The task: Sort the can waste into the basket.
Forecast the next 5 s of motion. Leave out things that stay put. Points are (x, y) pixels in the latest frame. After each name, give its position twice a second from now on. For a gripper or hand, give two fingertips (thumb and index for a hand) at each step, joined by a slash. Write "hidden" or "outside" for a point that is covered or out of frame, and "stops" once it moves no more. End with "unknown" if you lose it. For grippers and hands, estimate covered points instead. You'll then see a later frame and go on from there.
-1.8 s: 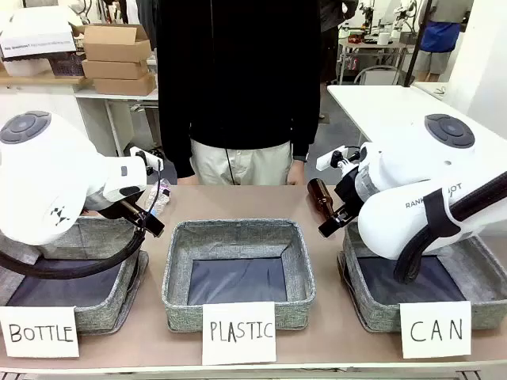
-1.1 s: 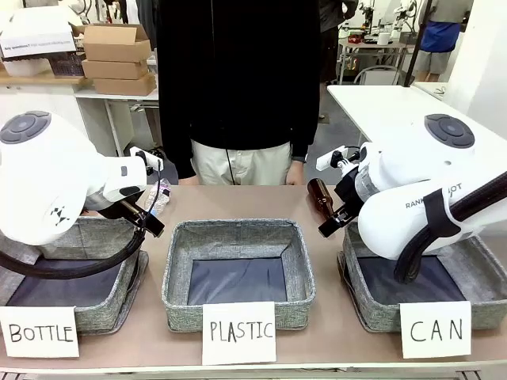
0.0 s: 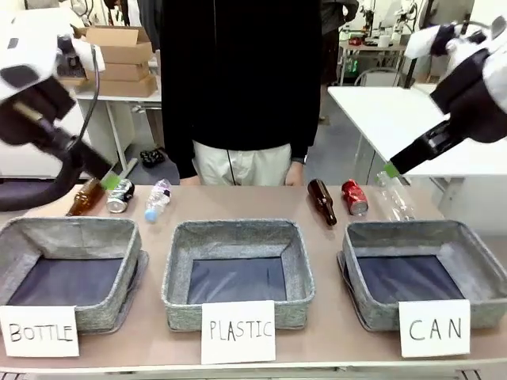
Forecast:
small plastic bottle with pink label: (158, 199) (158, 199) (158, 199) (157, 200) (211, 79) (228, 63) (224, 199) (230, 280) (235, 283) stops
large clear plastic bottle: (395, 199) (395, 199) (395, 199) (395, 199) (395, 199) (395, 199) (395, 199) (395, 199) (395, 199) (395, 199) (408, 199)
hand on the left: (199, 191)/(192, 201) (199, 191)/(192, 201) (209, 169)/(203, 174) (172, 198)/(147, 196) (223, 85)/(200, 71) (240, 68)/(220, 59) (240, 188)/(216, 199) (230, 222)/(206, 245) (213, 186)/(200, 198) (195, 183)/(187, 192) (184, 189)/(176, 200)
hand on the right: (286, 184)/(292, 192) (286, 184)/(292, 192) (285, 184)/(292, 192) (284, 184)/(291, 192) (283, 184)/(290, 192) (285, 184)/(291, 191) (289, 182)/(296, 187) (291, 181)/(298, 184) (285, 182)/(292, 187) (275, 182)/(282, 188) (272, 182)/(279, 188)
robot's left gripper: (113, 181)/(79, 161) (123, 185)/(96, 172) (54, 134)/(67, 159) (40, 99)/(64, 141) (31, 106)/(56, 145) stops
robot's right gripper: (423, 149)/(384, 170) (396, 152)/(365, 159) (397, 135)/(401, 97) (396, 138)/(403, 93) (403, 136)/(409, 92) (408, 145)/(384, 127) (440, 131)/(400, 135) (412, 165)/(377, 168) (384, 180)/(355, 179) (379, 187)/(351, 185) (365, 194)/(339, 191)

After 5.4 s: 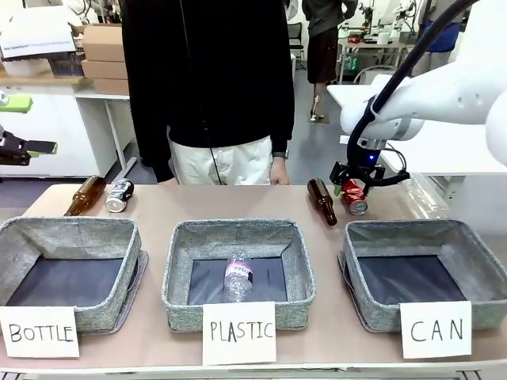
dark brown glass bottle: (322, 200) (322, 200) (322, 200) (315, 187) (283, 122) (251, 58) (233, 33) (224, 35) (105, 181) (83, 282) (96, 281)
red soda can: (354, 197) (355, 197) (355, 197) (365, 192) (398, 207) (430, 223) (433, 251) (415, 289) stops
large clear plastic bottle: (424, 199) (429, 199) (421, 199) (407, 199) (393, 198) (379, 198) (374, 198) (375, 198) (379, 198) (384, 198) (393, 198)
hand on the left: (178, 191)/(170, 201) (189, 191)/(180, 201) (198, 190)/(190, 200) (198, 190)/(190, 200) (197, 190)/(189, 200) (196, 190)/(188, 200) (206, 136)/(203, 143) (223, 45)/(229, 47) (128, 175)/(95, 176) (105, 272)/(68, 276) (121, 204)/(92, 212)
hand on the right: (272, 182)/(279, 188) (272, 183)/(279, 189) (278, 182)/(285, 188) (262, 157)/(265, 168) (248, 108)/(257, 112) (234, 59)/(248, 56) (226, 43)/(240, 36) (222, 47)/(232, 41) (285, 180)/(290, 184) stops
robot's right gripper: (363, 197)/(336, 195) (355, 206)/(349, 206) (358, 205)/(346, 205) (365, 192)/(352, 192) (414, 185)/(403, 188) (448, 240)/(442, 244) (447, 235)/(438, 241) (448, 233)/(437, 240) (440, 226)/(427, 227) (448, 179)/(461, 149) (443, 185)/(454, 156)

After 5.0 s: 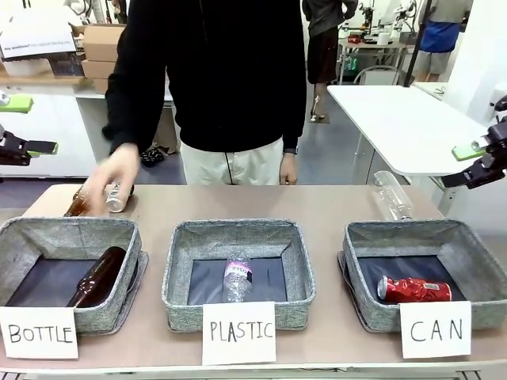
black soda can: (120, 196) (120, 196) (120, 196) (120, 196) (120, 196) (120, 196) (120, 196) (120, 196) (120, 196) (120, 193) (120, 185)
large clear plastic bottle: (393, 198) (402, 198) (404, 198) (401, 197) (392, 197) (380, 196) (368, 196) (292, 106) (250, 95) (255, 176) (252, 255)
hand on the left: (121, 204)/(92, 212) (190, 188)/(182, 197) (186, 191)/(177, 201) (186, 191)/(177, 201) (188, 190)/(179, 201) (193, 190)/(184, 201) (198, 189)/(190, 200) (199, 189)/(191, 200) (197, 189)/(189, 200) (194, 188)/(187, 199) (191, 185)/(184, 196)
hand on the right: (281, 180)/(286, 185) (273, 182)/(279, 188) (273, 182)/(279, 189) (272, 183)/(278, 189) (286, 185)/(298, 190) (312, 188)/(331, 191) (337, 191)/(365, 192) (294, 102)/(292, 104) (263, 88)/(255, 105) (261, 157)/(276, 186) (245, 214)/(276, 238)
robot's left gripper: (33, 107)/(57, 146) (33, 107)/(57, 146) (33, 107)/(57, 146) (76, 136)/(70, 155) (114, 159)/(90, 159) (118, 169)/(94, 169) (132, 180)/(106, 181) (139, 202)/(113, 202) (128, 206)/(123, 206) (130, 204)/(117, 204) (131, 196)/(118, 196)

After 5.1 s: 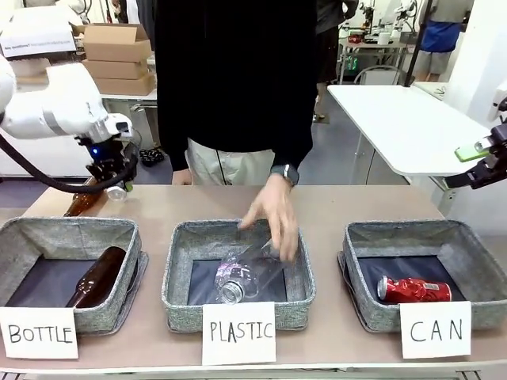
amber glass bottle: (86, 197) (86, 197) (86, 197) (86, 197) (86, 196) (85, 197) (189, 83) (215, 53) (213, 50) (209, 51) (207, 53)
black soda can: (120, 184) (61, 144) (25, 156) (144, 166) (300, 173) (404, 184) (411, 199) (428, 221) (406, 246) (386, 262) (385, 262)
hand on the left: (190, 184)/(184, 196) (189, 190)/(181, 201) (185, 191)/(177, 201) (159, 189)/(145, 194) (129, 186)/(106, 186) (104, 195)/(78, 189) (200, 88)/(189, 88) (229, 54)/(212, 54) (227, 52)/(208, 51) (223, 51)/(203, 51) (218, 54)/(197, 54)
hand on the right: (242, 226)/(276, 249) (278, 179)/(285, 187) (273, 182)/(280, 189) (271, 182)/(279, 189) (273, 183)/(280, 190) (276, 183)/(283, 190) stops
robot's left gripper: (129, 186)/(116, 187) (85, 141)/(73, 148) (34, 170)/(22, 180) (61, 165)/(50, 174) (284, 167)/(271, 169) (433, 209)/(414, 204) (418, 197)/(400, 192) (446, 241)/(430, 232) (448, 244)/(424, 228) (451, 241)/(419, 221) (405, 197)/(369, 194)
robot's right gripper: (446, 185)/(456, 157) (446, 185)/(457, 157) (446, 185)/(457, 157) (450, 187)/(461, 159) outside outside outside stops

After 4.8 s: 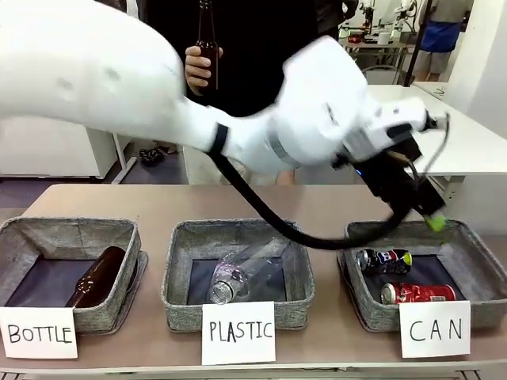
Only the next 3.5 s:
amber glass bottle: (207, 53) hidden (191, 62) (181, 71) (116, 186) (65, 279) stops
hand on the left: (221, 51)/(200, 51) (212, 57)/(193, 58) (207, 61)/(183, 62) (198, 71)/(172, 74) (131, 188)/(98, 190) (81, 260)/(46, 262) (115, 177)/(95, 182) (195, 184)/(185, 194)
robot's left gripper: (441, 228)/(408, 212) (296, 116)/(266, 140) (74, 97)/(84, 145) (38, 111)/(52, 160) (47, 107)/(60, 157) stops

